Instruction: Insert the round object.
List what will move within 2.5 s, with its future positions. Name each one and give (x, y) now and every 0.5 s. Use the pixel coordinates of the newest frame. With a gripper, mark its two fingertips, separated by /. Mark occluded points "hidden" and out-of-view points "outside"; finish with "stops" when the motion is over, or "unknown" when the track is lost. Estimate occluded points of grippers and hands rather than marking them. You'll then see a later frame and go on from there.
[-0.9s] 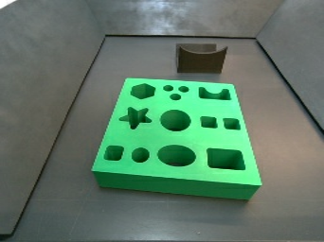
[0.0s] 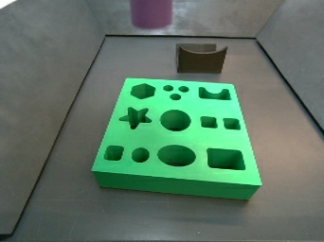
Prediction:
purple cylinder: (151, 6) (174, 33) (172, 67) (170, 94) (170, 97) (171, 99)
green shape-sorter block: (177, 135) (177, 135) (177, 135) (177, 135) (173, 134) (170, 134)
robot gripper: outside (150, 30)/(197, 32) (151, 67)/(193, 71) (150, 96)/(188, 96) (152, 98)/(188, 100) (152, 99)/(188, 102)

